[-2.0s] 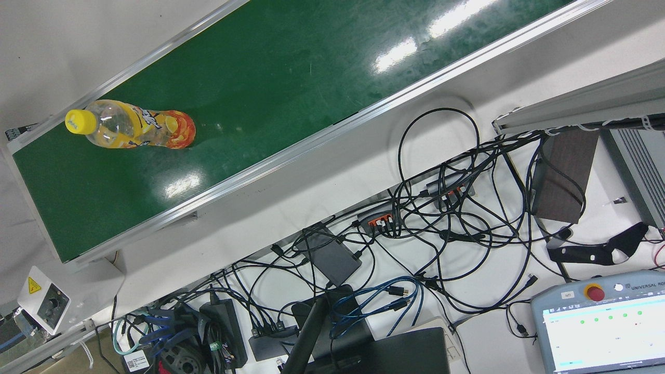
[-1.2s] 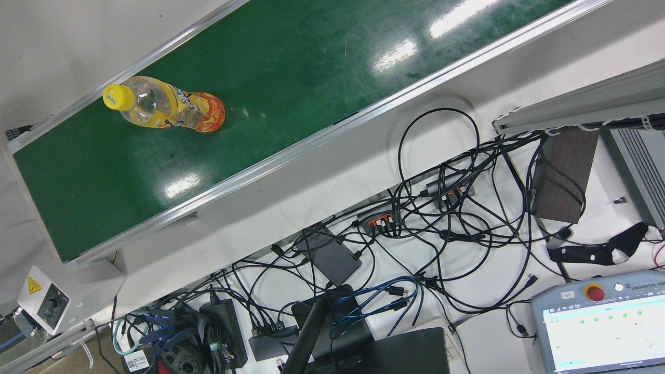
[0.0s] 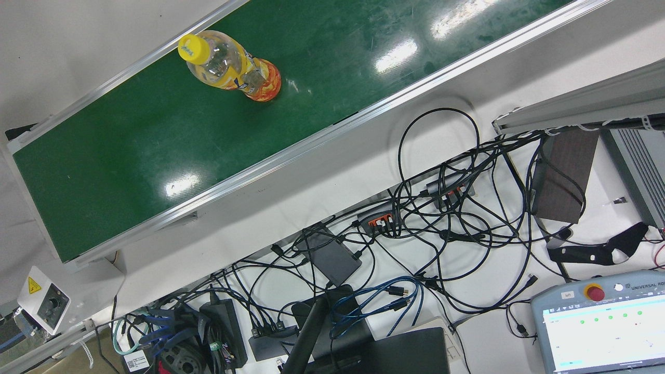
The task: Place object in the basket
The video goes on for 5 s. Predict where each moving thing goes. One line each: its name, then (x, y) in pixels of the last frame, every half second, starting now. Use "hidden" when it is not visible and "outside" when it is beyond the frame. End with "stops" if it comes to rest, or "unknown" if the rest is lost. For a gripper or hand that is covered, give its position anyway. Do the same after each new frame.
plastic bottle with yellow cap: (230, 65) (259, 51) (288, 36) (318, 21) (349, 7) (381, 1) hidden hidden hidden hidden hidden

